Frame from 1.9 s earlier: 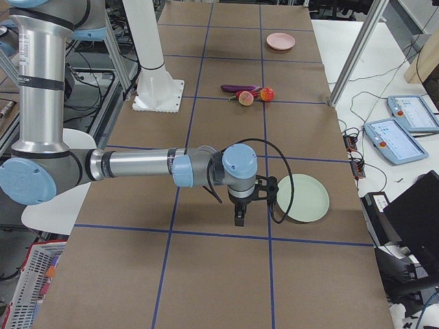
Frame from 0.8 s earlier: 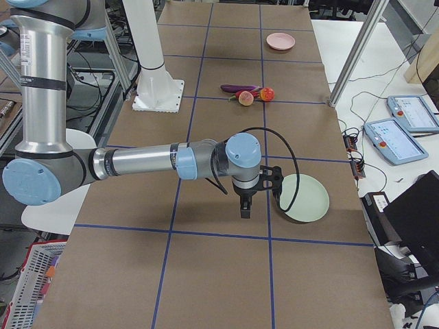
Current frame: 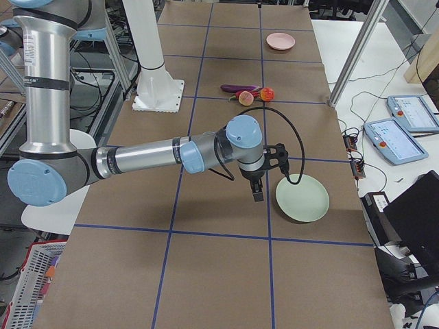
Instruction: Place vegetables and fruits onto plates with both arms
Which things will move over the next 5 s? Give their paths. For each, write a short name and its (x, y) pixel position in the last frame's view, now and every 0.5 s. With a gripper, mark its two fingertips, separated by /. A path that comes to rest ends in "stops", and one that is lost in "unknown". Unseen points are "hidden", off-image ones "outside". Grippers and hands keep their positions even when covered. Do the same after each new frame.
purple eggplant: (240, 88) (240, 88) (240, 88) (240, 88) (240, 88) (240, 88) (241, 85) (244, 75) (252, 59) (260, 43) (268, 31)
robot's left gripper: (265, 5)/(259, 10) (264, 26)/(260, 31) (256, 48)/(254, 53) (243, 69)/(242, 76) (240, 82)/(238, 90) (240, 86)/(238, 93) (240, 87)/(239, 90) (244, 75)/(243, 78) (253, 58)/(253, 62) (260, 44)/(259, 47) (267, 31)/(266, 35)
robot's right gripper: (255, 174)/(259, 197) (259, 169)/(265, 191) (259, 170)/(264, 192) (261, 162)/(267, 183) (266, 147)/(272, 167) (268, 134)/(272, 154) (270, 121)/(273, 141) (267, 109)/(268, 128) (265, 92)/(264, 108) (271, 86)/(269, 99) (276, 83)/(274, 96)

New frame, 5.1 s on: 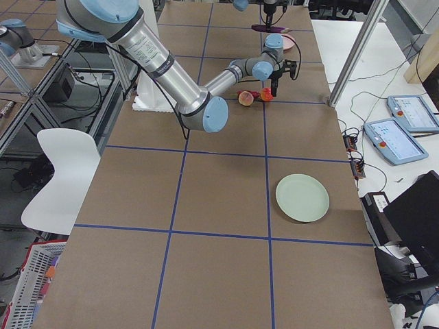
purple eggplant: (270, 29) (272, 27) (274, 25) (274, 25) (276, 27) (278, 29) (283, 34) (284, 37) stops
red-yellow pomegranate: (267, 95) (267, 95) (267, 95) (267, 95) (272, 89) (277, 83) (284, 78) (289, 75) (296, 84) (306, 104) (315, 123)
robot's left gripper: (268, 30)/(268, 33) (272, 27)/(271, 31) (272, 27)/(272, 30) (272, 27)/(272, 30) (274, 28)/(273, 32) (276, 31)/(276, 34) (281, 32)/(281, 36) (283, 35)/(281, 41) (286, 31)/(284, 41) (290, 26)/(288, 35) (289, 25)/(289, 33)
robot's right gripper: (276, 83)/(274, 96) (272, 83)/(271, 96) (268, 87)/(268, 99) (267, 88)/(267, 99) (269, 88)/(269, 98) (278, 77)/(278, 87) (284, 72)/(284, 83) (289, 70)/(289, 81) (296, 69)/(296, 80) (306, 84)/(309, 94) (315, 115)/(321, 125)

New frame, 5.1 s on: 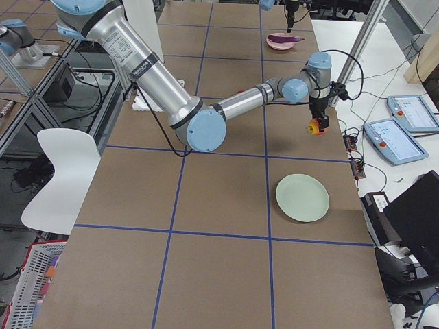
red-yellow pomegranate: (316, 126) (318, 150) (312, 171) (304, 185) (302, 186) (299, 187) stops
robot's left gripper: (288, 26)/(288, 34) (274, 47)/(277, 55) (263, 64)/(266, 73) (258, 72)/(260, 81) (253, 81)/(255, 89) (252, 89)/(254, 94) (250, 91)/(252, 97) (250, 92)/(252, 98) (250, 92)/(252, 99) (249, 93)/(251, 99) (249, 96)/(249, 98)
robot's right gripper: (315, 120)/(321, 130) (317, 145)/(324, 155) (312, 167)/(321, 177) (301, 181)/(309, 192) (296, 175)/(304, 191) (298, 166)/(305, 183) (303, 156)/(310, 174) (304, 155)/(310, 173) stops

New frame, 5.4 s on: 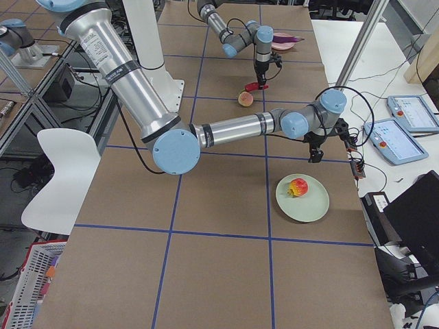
red chili pepper: (255, 86) (273, 60) (292, 34) (290, 37) (286, 41) (284, 42) stops
robot's left gripper: (259, 87)/(260, 90) (280, 61)/(281, 64) (296, 35)/(296, 38) (298, 36)/(297, 39) (290, 43)/(289, 47) (288, 42)/(286, 46) (292, 31)/(288, 42) (294, 21)/(291, 31) stops
robot's right gripper: (305, 143)/(310, 161) (297, 119)/(299, 136) (285, 95)/(283, 110) (274, 84)/(270, 97) (270, 82)/(266, 94) (270, 80)/(265, 93) (267, 79)/(263, 92) (256, 85)/(252, 96) (249, 88)/(246, 99) (245, 92)/(243, 102) (246, 94)/(244, 104)

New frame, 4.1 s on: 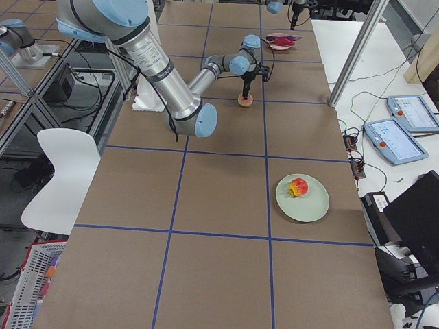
pink peach: (246, 99) (246, 100) (246, 100) (246, 101) (257, 103) (270, 106) (282, 108) (298, 139) (314, 172) (314, 185) (311, 194)
robot's left gripper: (294, 21)/(291, 31) (294, 21)/(291, 31) (294, 21)/(291, 31) (294, 21)/(291, 31) (294, 21)/(291, 30) (295, 19)/(292, 28) (285, 16)/(282, 23) (281, 9)/(278, 16) stops
robot's right gripper: (248, 89)/(245, 99) (245, 92)/(243, 103) (245, 94)/(244, 104) (245, 95)/(244, 105) (248, 94)/(246, 103) (263, 86)/(261, 97) (279, 101)/(280, 114) (298, 132)/(304, 145) (310, 167)/(319, 181) (309, 189)/(318, 204) (302, 194)/(310, 210)

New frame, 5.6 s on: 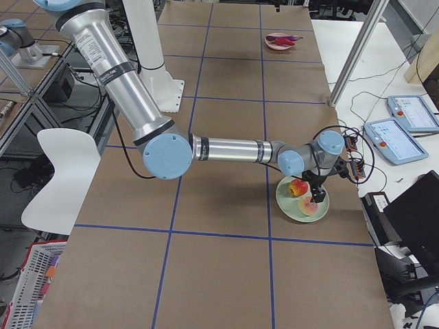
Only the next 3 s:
robot's left gripper: (280, 6)/(277, 13) outside/(276, 4) outside outside outside outside outside
robot's right gripper: (303, 182)/(312, 200) (295, 158)/(302, 177) (262, 172)/(266, 193) (248, 186)/(250, 208) (239, 192)/(240, 215) stops

